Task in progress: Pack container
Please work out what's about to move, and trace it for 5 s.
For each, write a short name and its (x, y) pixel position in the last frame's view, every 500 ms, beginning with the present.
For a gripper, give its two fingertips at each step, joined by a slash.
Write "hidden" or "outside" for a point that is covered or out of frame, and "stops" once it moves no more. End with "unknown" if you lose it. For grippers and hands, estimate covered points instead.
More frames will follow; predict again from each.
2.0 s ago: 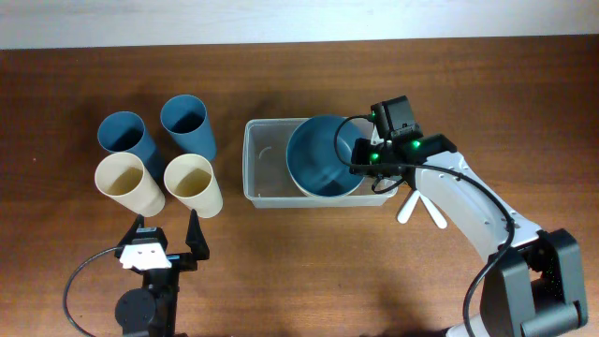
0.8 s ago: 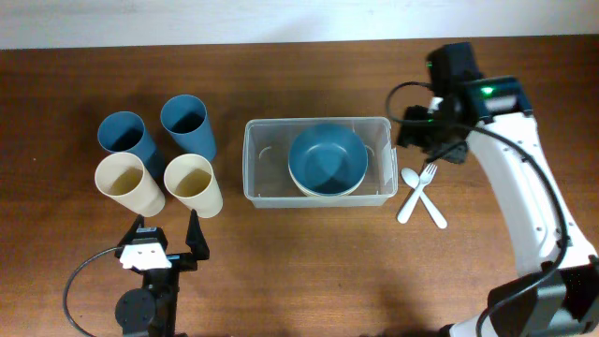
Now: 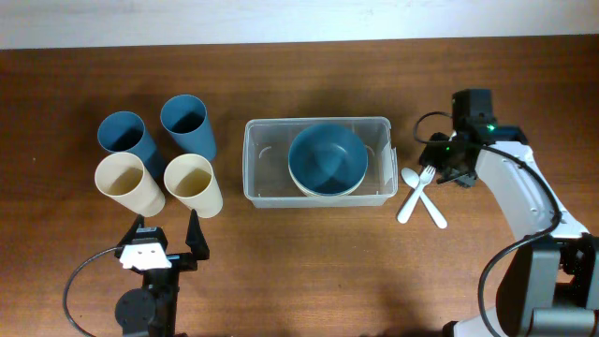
robot's right gripper: (427, 159)/(452, 172) (427, 161)/(446, 170) (424, 160)/(441, 168) (426, 164)/(436, 169) (429, 165)/(434, 167) (429, 167)/(433, 169) (431, 170)/(432, 171) (431, 172)/(431, 172) (449, 183)/(449, 183) (442, 184)/(442, 184) (439, 184)/(439, 184)

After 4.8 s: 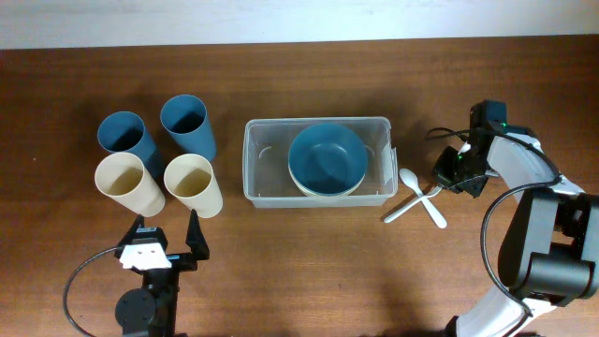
white plastic fork: (415, 201) (413, 202) (412, 201) (412, 200) (413, 200) (413, 199) (411, 197) (411, 195) (418, 192) (426, 191) (432, 174)
robot's right gripper: (440, 184)/(440, 184) (433, 182)/(433, 182) (431, 180)/(432, 181) (431, 182)/(431, 182) (440, 171)/(440, 171) (433, 184)/(437, 186) (400, 183)/(416, 190) (394, 194)/(407, 202) (405, 194)/(405, 195) (423, 197)/(423, 197) (429, 178)/(430, 178)

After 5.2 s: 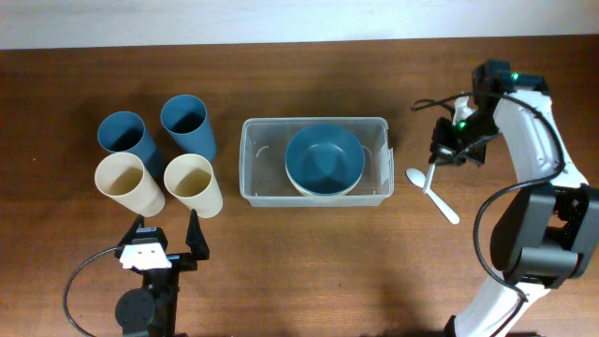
white plastic fork: (434, 162) (398, 151) (386, 158) (374, 165) (364, 171) stops
robot's right gripper: (430, 163)/(430, 163) (394, 148)/(395, 148) (374, 147)/(385, 147) (380, 151)/(394, 151) (429, 159)/(445, 162) (425, 179)/(442, 181) (420, 185)/(440, 186) (407, 183)/(431, 180) (411, 180)/(427, 177) (414, 178)/(429, 177) (417, 176)/(428, 177)

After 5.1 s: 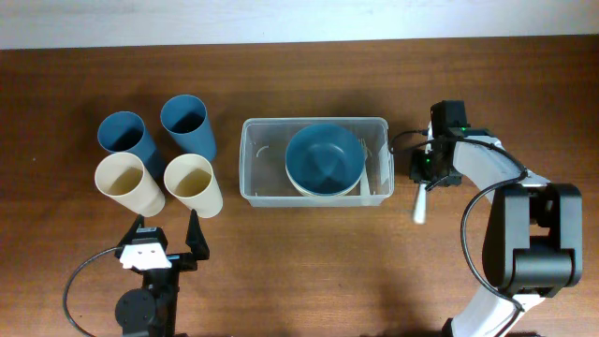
white plastic spoon: (423, 189) (421, 184) (421, 184) (421, 184) (423, 184) (430, 180) (420, 176) (420, 176) (420, 176) (421, 175) (421, 171)
robot's right gripper: (417, 176)/(428, 177) (421, 168)/(427, 169) (417, 186)/(427, 188) (410, 199)/(423, 203) (414, 200)/(418, 201) (423, 195)/(424, 195) (436, 192)/(438, 194) (414, 165)/(434, 173) (415, 160)/(435, 168) (423, 158)/(435, 163) (427, 158)/(432, 160)

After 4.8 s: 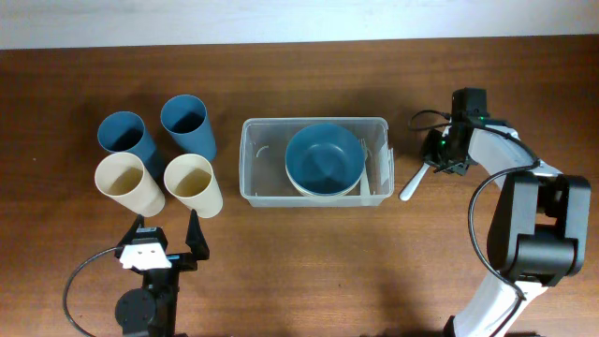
white plastic spoon: (421, 173) (421, 168) (423, 169) (429, 178) (437, 160) (414, 151) (393, 156) (371, 165) (360, 171) stops
robot's right gripper: (426, 159)/(433, 162) (429, 154)/(429, 154) (429, 155)/(429, 155) (434, 166)/(434, 166) (442, 144)/(442, 144) (406, 129)/(406, 129) (383, 132)/(383, 132) (367, 136)/(382, 134) (371, 137)/(395, 136) (434, 127)/(474, 143) (443, 148)/(482, 170)

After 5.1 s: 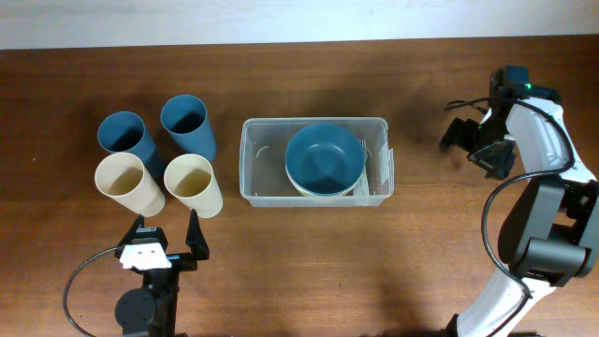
blue cup: (189, 126) (189, 126) (189, 126) (189, 126) (189, 126) (189, 126) (189, 126) (190, 127) (190, 126) (186, 120) (182, 114)
robot's left gripper: (144, 216)/(193, 211) (149, 210)/(200, 210) (123, 207)/(184, 208) (111, 148)/(174, 149) (156, 114)/(202, 114) (188, 99)/(237, 107) (190, 116)/(232, 122) (197, 126)/(233, 131) (201, 132)/(214, 133) (202, 127)/(202, 127) (197, 108)/(197, 108)
robot's right gripper: (445, 151)/(484, 174) (450, 152)/(488, 175) (464, 153)/(500, 180) (472, 154)/(508, 182) stops

